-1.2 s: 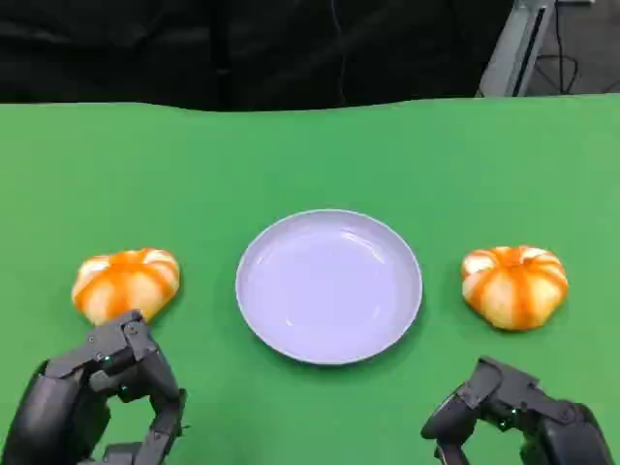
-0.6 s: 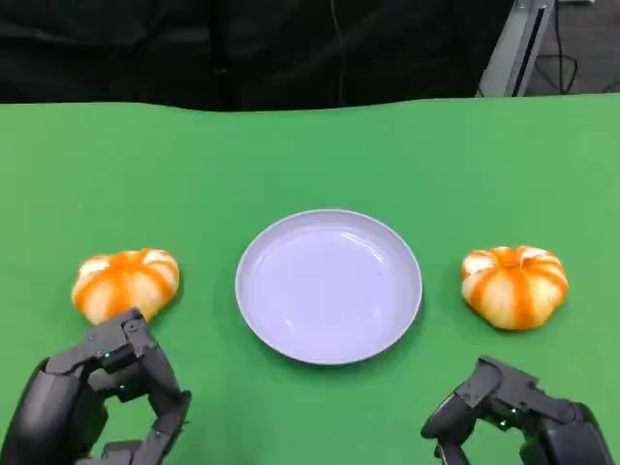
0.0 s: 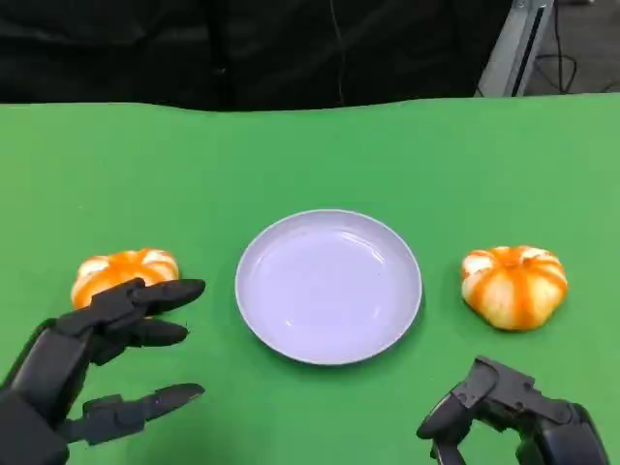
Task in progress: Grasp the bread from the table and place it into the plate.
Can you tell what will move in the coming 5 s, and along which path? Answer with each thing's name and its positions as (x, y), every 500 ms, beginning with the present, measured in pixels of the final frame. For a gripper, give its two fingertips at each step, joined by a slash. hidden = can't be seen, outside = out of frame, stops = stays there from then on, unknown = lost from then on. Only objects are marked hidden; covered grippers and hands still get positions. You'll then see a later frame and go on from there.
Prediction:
orange striped bread: (126, 287) (126, 287) (126, 287) (126, 287) (126, 287) (126, 287) (130, 288) (153, 255) (215, 222) (295, 236) (324, 277)
left gripper: (202, 389)/(204, 285) (152, 337)/(161, 214) (150, 337)/(160, 223) (148, 337)/(159, 232) (147, 333)/(159, 243) (147, 324)/(160, 256) (147, 312)/(163, 253) (166, 283)/(187, 237) (221, 251)/(249, 205) (290, 262)/(329, 206) (306, 289)/(356, 207)
right gripper: (437, 445)/(419, 434) (436, 444)/(418, 432) (436, 445)/(418, 434) (435, 446)/(418, 435) (435, 449)/(418, 438) (436, 453)/(418, 444) (434, 453)/(416, 444) (432, 451)/(412, 441) (437, 457)/(418, 448) stops

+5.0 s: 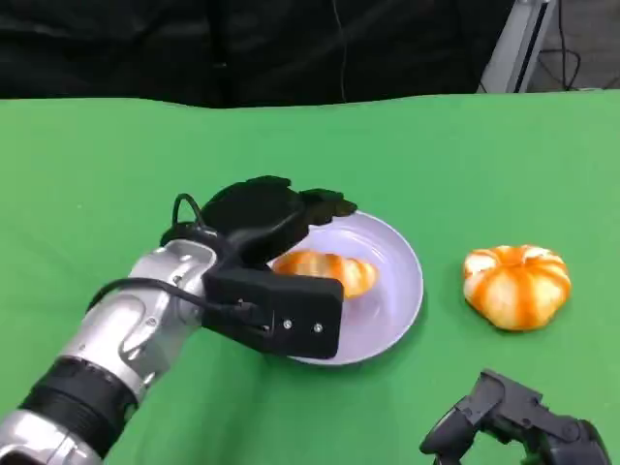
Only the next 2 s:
orange striped bread: (324, 277) (310, 305) stops
left gripper: (306, 289)/(356, 207) (307, 296)/(345, 182) (280, 308)/(307, 191) (208, 339)/(234, 297) (165, 386)/(178, 385)

